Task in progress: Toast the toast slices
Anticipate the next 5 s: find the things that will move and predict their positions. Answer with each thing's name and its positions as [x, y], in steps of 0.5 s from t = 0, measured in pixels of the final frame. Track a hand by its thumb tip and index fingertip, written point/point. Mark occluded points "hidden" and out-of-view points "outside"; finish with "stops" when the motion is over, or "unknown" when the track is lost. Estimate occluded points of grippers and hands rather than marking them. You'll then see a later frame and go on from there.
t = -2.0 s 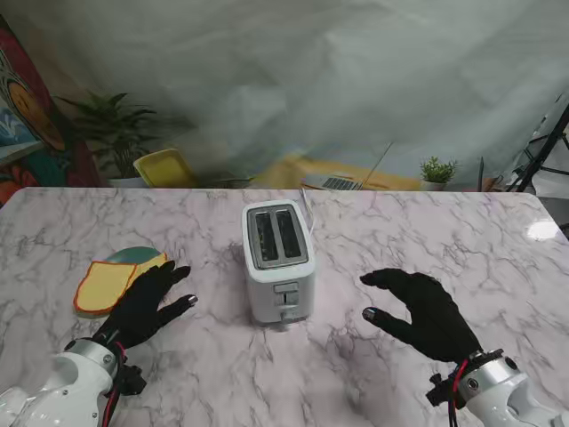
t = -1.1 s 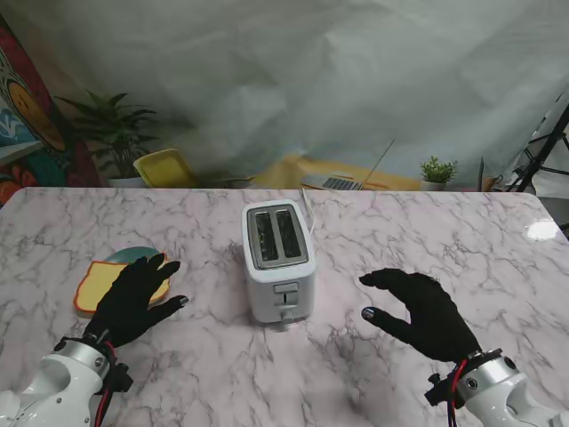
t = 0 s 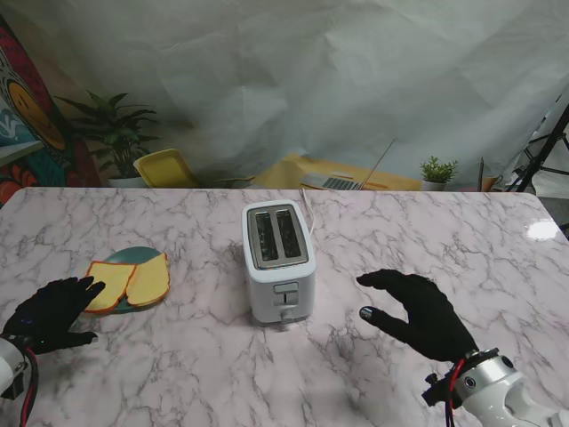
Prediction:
toast slice with orange crust: [104, 287] [104, 287] [104, 287] [104, 287] [105, 287] [106, 287] [108, 285] [108, 283] [98, 273] [98, 245] [131, 208]
left black-gloved robot hand: [96, 338]/[103, 285] [82, 340]/[99, 289] [75, 336]/[93, 286] [74, 335]/[95, 287] [78, 324]/[103, 285] [87, 307]/[108, 284] [93, 296]/[107, 285] [93, 288]/[104, 284] [83, 272]/[93, 268] [83, 241]/[96, 232] [111, 206]/[126, 196]
right black-gloved robot hand: [362, 312]/[357, 279] [362, 310]/[357, 279] [362, 310]/[358, 279] [360, 310]/[356, 279] [357, 310]/[352, 280] [354, 310]/[350, 281] [354, 310]/[350, 280] [357, 308]/[352, 279] [358, 308]/[353, 279] [356, 312]/[351, 280] [345, 319]/[344, 278]

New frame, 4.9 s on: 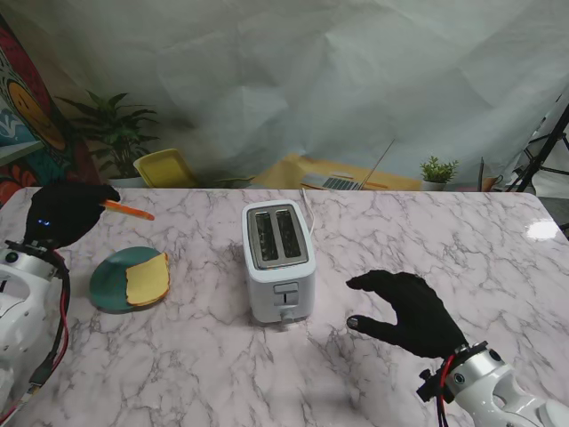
toast slice with orange crust: [123, 209] [178, 200] [212, 213] [245, 218] [260, 224] [268, 227] [271, 230] [277, 235] [281, 234] [283, 235] [282, 242]
left black-gloved robot hand: [103, 207]/[117, 197] [154, 198]/[170, 187] [188, 212]/[204, 199] [221, 215]/[237, 203] [236, 221]/[252, 209] [245, 225]/[261, 213] [251, 227]/[268, 216] [258, 231]/[273, 219] [262, 232]/[280, 220] [266, 230]/[286, 219] [274, 231]/[280, 194]
right black-gloved robot hand: [349, 322]/[348, 283] [321, 301]/[324, 254] [295, 259]/[296, 206] [277, 257]/[279, 207] [257, 253]/[260, 205] [259, 239]/[263, 211] [269, 229]/[274, 216] [279, 227]/[284, 216] [284, 232]/[288, 221] [288, 233]/[292, 222] [296, 229]/[300, 219]

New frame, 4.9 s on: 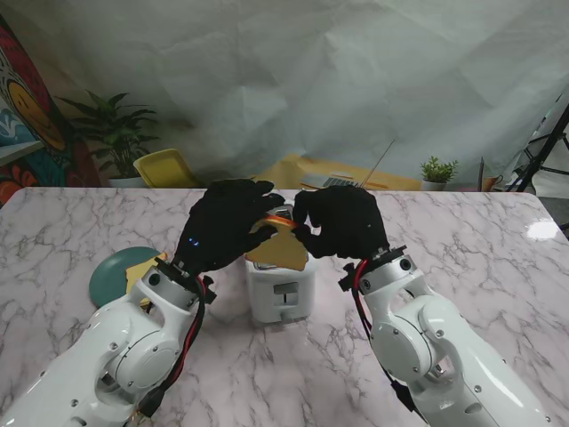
toast slice with orange crust: [277, 243] [300, 241] [312, 236] [328, 230] [321, 223] [312, 217] [307, 212] [308, 209] [310, 206] [313, 203] [314, 202]
left black-gloved robot hand: [275, 230]/[283, 200] [270, 235]/[268, 171] [261, 236]/[259, 173] [255, 238]/[251, 178] [250, 240]/[242, 181] [257, 244]/[251, 184] [260, 258]/[262, 199] [250, 274]/[264, 217] [247, 276]/[265, 218] [247, 276]/[264, 218] [244, 275]/[260, 217]
right black-gloved robot hand: [294, 230]/[298, 220] [302, 224]/[308, 214] [316, 218]/[321, 209] [328, 209]/[337, 199] [318, 197]/[329, 190] [308, 188]/[321, 184] [301, 181]/[315, 179] [300, 179]/[314, 177] [302, 175]/[316, 175] stops

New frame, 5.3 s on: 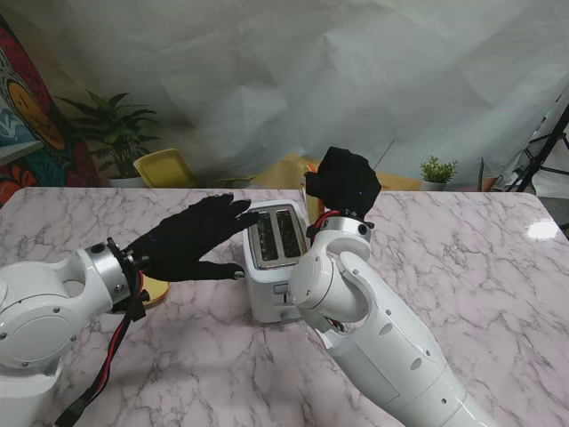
toast slice with orange crust: [314, 203] [309, 200] [305, 199] [300, 197] [290, 204] [284, 209] [293, 204] [293, 203] [292, 202] [292, 207] [293, 215]
right black-gloved robot hand: [307, 175]/[317, 177] [302, 172]/[314, 174] [297, 172]/[309, 174] [292, 173]/[304, 174] [290, 180]/[302, 183] [286, 185]/[298, 188] [285, 179]/[298, 180] [285, 178]/[298, 179] [285, 177]/[297, 178] [287, 181]/[299, 184] [287, 190]/[299, 192]

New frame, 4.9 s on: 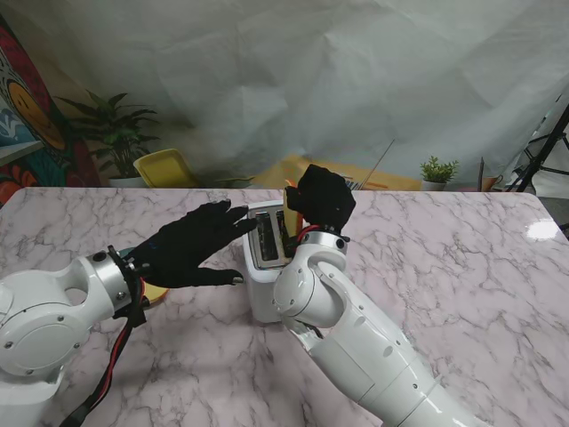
toast slice with orange crust: [293, 213] [293, 220] [292, 225] [292, 225] [293, 223] [291, 222] [289, 221] [285, 222] [281, 225] stops
right black-gloved robot hand: [287, 189]/[299, 191] [288, 194]/[299, 197] [287, 201]/[299, 203] [288, 202]/[299, 203] [289, 197]/[300, 199] [287, 194]/[299, 196] [284, 191]/[296, 194] [276, 195]/[289, 196] [266, 202]/[279, 201] [270, 206]/[284, 205] [277, 213]/[293, 209]

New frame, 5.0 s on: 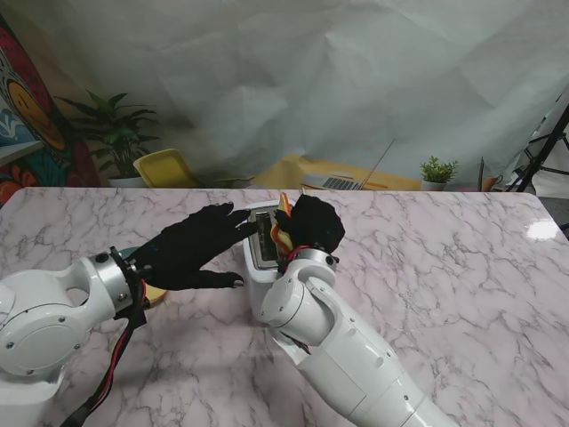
toast slice with orange crust: [284, 227] [288, 229] [296, 230] [302, 230] [307, 232] [307, 231] [305, 229] stops
right black-gloved robot hand: [277, 213]/[293, 209] [284, 226]/[300, 218] [300, 233]/[315, 224] [314, 234]/[327, 227] [322, 235]/[335, 228] [321, 234]/[340, 227] [312, 232]/[349, 223] [312, 233]/[355, 224] [318, 236]/[365, 224] [324, 236]/[372, 211] [314, 244]/[352, 203]

